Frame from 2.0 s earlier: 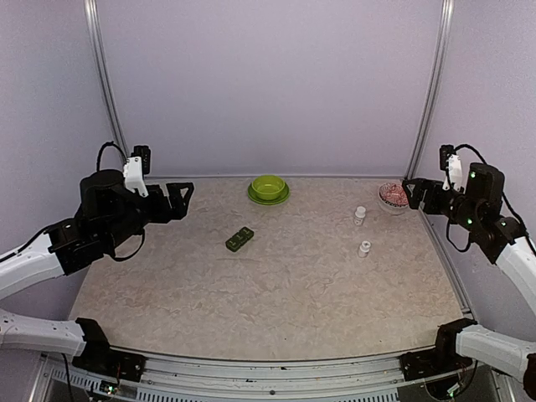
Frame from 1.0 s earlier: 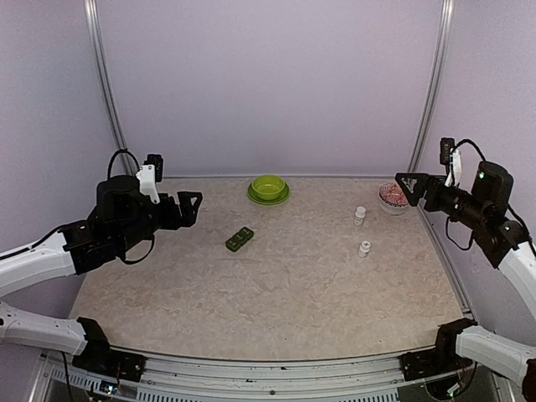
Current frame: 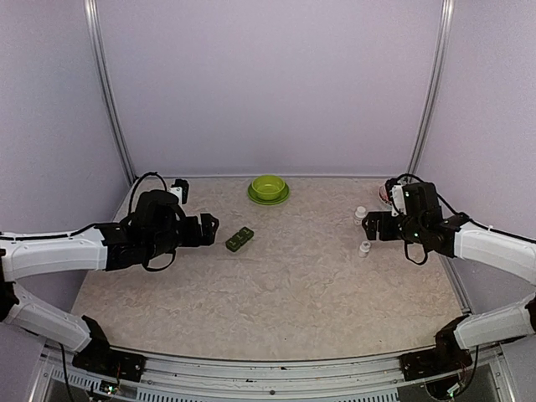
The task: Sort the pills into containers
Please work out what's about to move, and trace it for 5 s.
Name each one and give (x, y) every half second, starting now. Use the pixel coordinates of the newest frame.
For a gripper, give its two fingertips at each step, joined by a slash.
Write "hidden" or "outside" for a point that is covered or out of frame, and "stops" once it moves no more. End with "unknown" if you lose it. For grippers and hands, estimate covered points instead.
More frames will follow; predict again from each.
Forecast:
green pill organizer: (240, 239) (240, 239) (240, 239) (240, 239) (240, 239) (240, 239) (240, 239) (240, 239) (240, 240) (246, 242) (264, 255)
robot's left gripper: (185, 223)/(217, 222) (190, 234)/(221, 233) (190, 236)/(221, 235) (192, 237)/(223, 235) (193, 238)/(223, 237) (193, 239)/(224, 238) (212, 227)/(242, 234) (220, 232)/(244, 245) (229, 240)/(244, 251) (236, 242)/(246, 249) (256, 258)/(264, 268)
robot's right gripper: (363, 223)/(392, 221) (356, 243)/(382, 241) (358, 245)/(375, 244) (360, 246)/(372, 244) (360, 242)/(368, 241) (359, 243)/(368, 242) (353, 245)/(368, 242) (353, 229)/(377, 226) (353, 226)/(379, 223) (347, 225)/(373, 221) (327, 229)/(347, 226)

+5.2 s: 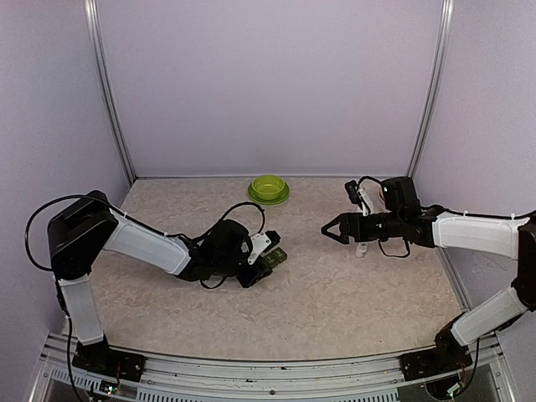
green pill organizer: (271, 260) (289, 264) (291, 266) (292, 267) (292, 268) (293, 268) (293, 265) stops
robot's left gripper: (262, 261)/(270, 272) (280, 264)/(288, 277) (282, 267)/(289, 281) (282, 266)/(289, 280) (283, 268)/(290, 282) (281, 261)/(292, 286) (267, 258)/(282, 289) (269, 259)/(282, 284) (275, 258)/(285, 278) stops
robot's right gripper: (322, 231)/(340, 230) (305, 249)/(316, 251) (298, 260)/(305, 262) (294, 264)/(299, 267) (290, 268)/(292, 271) (289, 267)/(291, 269) (288, 261)/(289, 264) stops

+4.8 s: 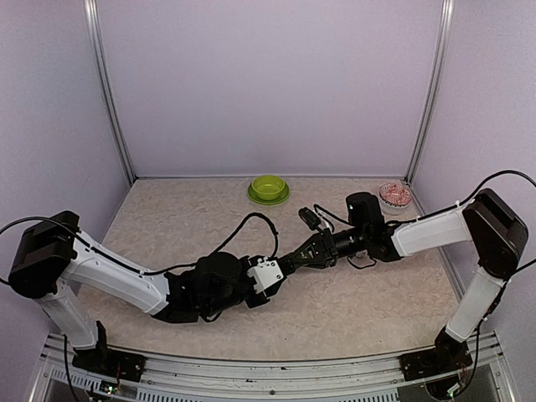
robot's left gripper: (277, 261)/(284, 276) (274, 255)/(286, 276) (271, 257)/(282, 278) (274, 261)/(282, 277) (273, 259)/(283, 278) (275, 259)/(284, 277) (275, 257)/(286, 279) (271, 250)/(287, 276) (265, 237)/(284, 264) (254, 228)/(277, 252) (250, 228)/(272, 250)

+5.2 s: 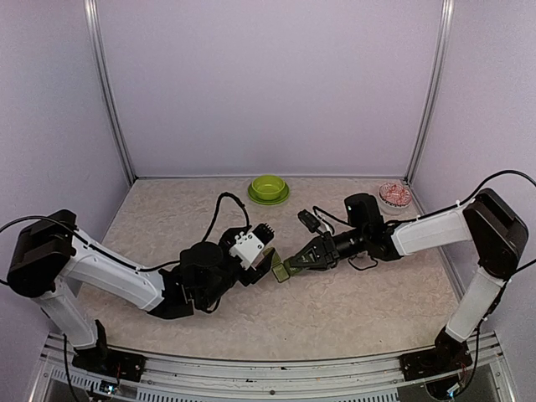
green pill organizer: (292, 265) (294, 265) (294, 265) (285, 258) (274, 247) (273, 241) stops
robot's left gripper: (250, 228)/(273, 250) (256, 234)/(276, 258) (256, 234)/(276, 258) (221, 206)/(253, 223) (202, 210)/(239, 223) (194, 219)/(232, 230) (193, 219)/(231, 230) (193, 219)/(231, 230) (193, 219)/(231, 230) (193, 219)/(231, 230) (194, 223)/(231, 235)
robot's right gripper: (291, 264)/(291, 266) (293, 265)/(293, 267) (293, 265)/(293, 266) (288, 260)/(289, 262) (270, 243)/(273, 245) (268, 234)/(272, 237) (270, 235)/(275, 239) (271, 236)/(280, 242) (279, 233)/(292, 239) (289, 234)/(306, 236) (283, 248)/(307, 242)

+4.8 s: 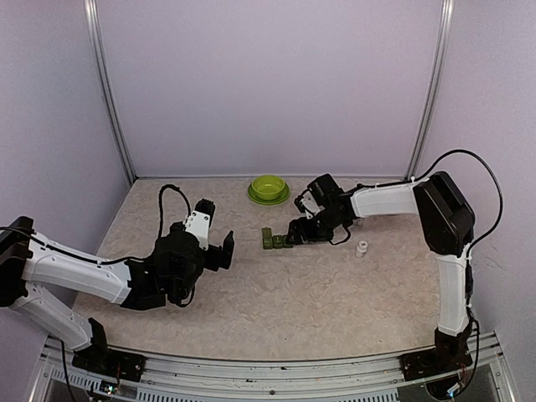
green pill organizer: (277, 240) (277, 240) (274, 239) (269, 235) (266, 234) stops
robot's left gripper: (194, 222)/(231, 233) (194, 224)/(231, 235) (195, 225)/(232, 237) (196, 226)/(233, 238) (199, 218)/(235, 228) (203, 217)/(236, 227) (205, 225)/(237, 235) (207, 225)/(241, 235) (214, 224)/(248, 235) (209, 220)/(244, 231) (208, 224)/(243, 235)
robot's right gripper: (287, 242)/(308, 240) (284, 251)/(311, 242) (288, 249)/(316, 239) (283, 237)/(310, 228) (282, 230)/(309, 221) (274, 227)/(299, 218) (272, 227)/(296, 217) (296, 202)/(324, 192) (336, 217)/(367, 209) (356, 239)/(384, 235) (350, 252)/(373, 249)

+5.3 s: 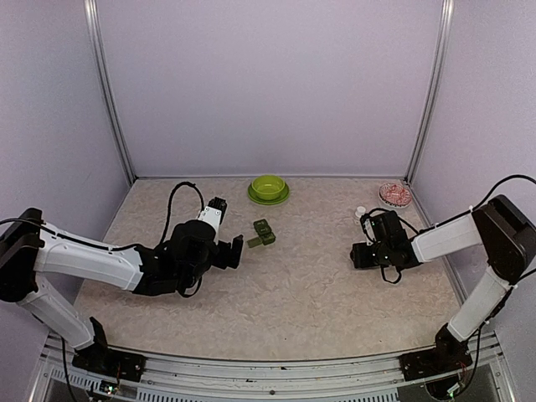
small white pill bottle: hidden hidden hidden (307, 264) (284, 278) (281, 281) stops
robot's left gripper: (206, 226)/(241, 238) (205, 229)/(240, 241) (204, 231)/(239, 242) (200, 228)/(235, 239) (197, 228)/(232, 238) (196, 228)/(232, 239) (217, 233)/(248, 253) (265, 251)/(280, 280) (279, 263)/(285, 281) (280, 273)/(284, 285) (281, 277)/(283, 284)
robot's right gripper: (352, 255)/(368, 253) (355, 254)/(364, 253) (341, 255)/(348, 253) (296, 277)/(301, 271) (277, 293)/(280, 286) (274, 297)/(281, 283) (282, 284)/(297, 256) (312, 264)/(336, 242) (316, 264)/(340, 243) stops

